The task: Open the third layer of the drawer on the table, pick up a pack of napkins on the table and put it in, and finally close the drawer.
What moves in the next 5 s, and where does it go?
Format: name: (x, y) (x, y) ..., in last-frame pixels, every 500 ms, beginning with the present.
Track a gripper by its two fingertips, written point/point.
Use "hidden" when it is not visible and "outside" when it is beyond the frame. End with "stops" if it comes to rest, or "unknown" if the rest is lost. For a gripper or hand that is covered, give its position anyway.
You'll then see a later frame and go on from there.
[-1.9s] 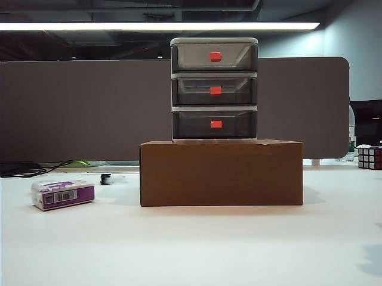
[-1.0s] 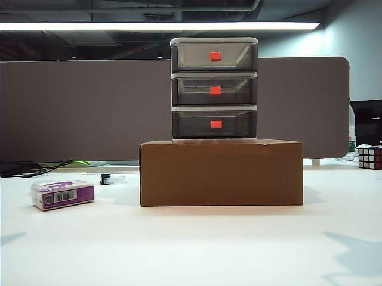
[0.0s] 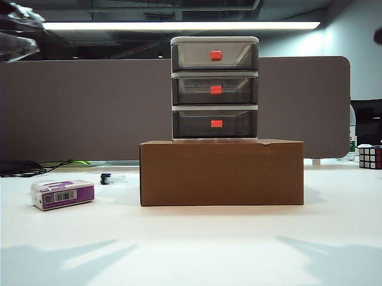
robot's left gripper: (31, 45)/(37, 26) (130, 78)/(144, 69) (213, 89)/(228, 81) (214, 138)/(231, 137) (209, 149)/(235, 148) (202, 137)/(230, 134) (207, 131)/(233, 127) (203, 126)/(227, 123) (204, 126)/(215, 125) (209, 125)/(210, 125) (208, 126)/(209, 126)
robot's right gripper: outside (349, 26)/(350, 26) (304, 24)/(304, 24) (267, 49)/(267, 49) (253, 58)/(253, 58) (251, 55)/(251, 55) (251, 54)/(251, 55) (251, 54)/(251, 55) (251, 55)/(251, 55) (240, 57)/(240, 57) (226, 68)/(226, 68)

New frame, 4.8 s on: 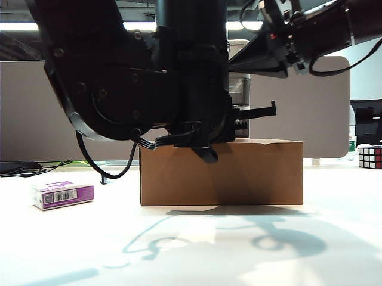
robot's left gripper: (209, 125)/(210, 125) (208, 128)/(209, 128) (208, 133)/(210, 132) (220, 129)/(222, 128) (201, 83)/(248, 72) (19, 33)/(63, 19) outside outside outside outside (25, 149)/(56, 146)
robot's right gripper: (227, 67)/(227, 67) (226, 68)/(227, 68) (227, 68)/(227, 68) (226, 68)/(226, 68) (226, 68)/(226, 68) (226, 73)/(226, 73) (214, 74)/(214, 74) (211, 78)/(211, 78) stops

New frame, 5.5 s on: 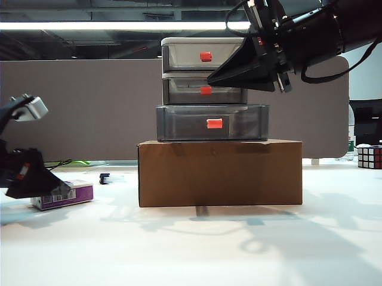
purple and white napkin pack: (63, 195) (63, 196) (63, 197) (63, 198) (64, 197) (66, 195) (89, 130) (150, 82) (197, 89) (219, 119) (223, 125)
robot's left gripper: (45, 185)/(69, 192) (71, 197)/(93, 205) (75, 193)/(89, 199) (58, 166)/(76, 177) (62, 189)/(79, 201) (66, 200)/(74, 205) (67, 142)/(75, 146) (160, 61)/(168, 62) (213, 83)/(223, 85) (211, 100)/(228, 104) (179, 22)/(185, 16)
robot's right gripper: (210, 80)/(210, 81) (211, 84)/(211, 84) (211, 82)/(211, 82) (213, 61)/(213, 61) (213, 61)/(213, 61) (212, 60)/(213, 61) (214, 49)/(214, 49) (217, 29)/(217, 29) (219, 18)/(219, 18) (223, 15)/(223, 15) (223, 9)/(223, 9)

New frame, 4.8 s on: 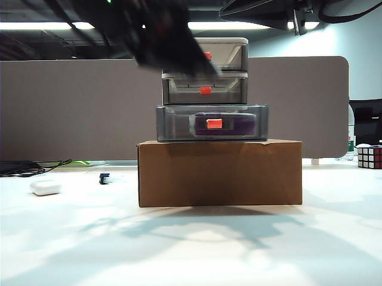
purple and white napkin pack: (223, 125) (223, 125) (222, 125) (219, 125) (218, 125) (216, 124) (213, 125) (209, 126) stops
translucent drawer with red handle: (213, 123) (213, 123) (211, 123) (210, 123) (210, 123) (209, 122) (206, 123) (202, 125) stops
robot's left gripper: (199, 78)/(216, 77) (181, 44)/(181, 43) (200, 121)/(200, 121) (198, 129)/(199, 129) (207, 134)/(208, 134) (203, 119)/(204, 119) (200, 118)/(201, 119) (167, 69)/(167, 69) (95, 7)/(95, 7) outside (14, 37)/(15, 37)
robot's right gripper: (223, 15)/(223, 15) outside (193, 31)/(193, 31) (197, 44)/(197, 44) (198, 48)/(198, 48) (200, 49)/(200, 49) (200, 50)/(201, 50) (209, 18)/(209, 18) outside outside (381, 15)/(381, 15)

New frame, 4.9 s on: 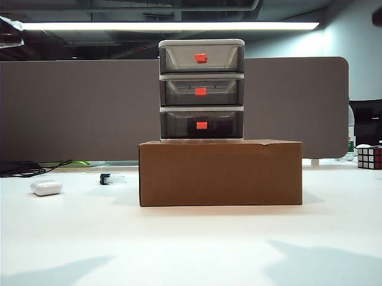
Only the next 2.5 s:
robot's left gripper: (14, 36)/(14, 36) (18, 56)/(18, 56) (7, 88)/(8, 88) outside outside outside
robot's right gripper: (379, 11)/(379, 11) outside outside outside outside outside

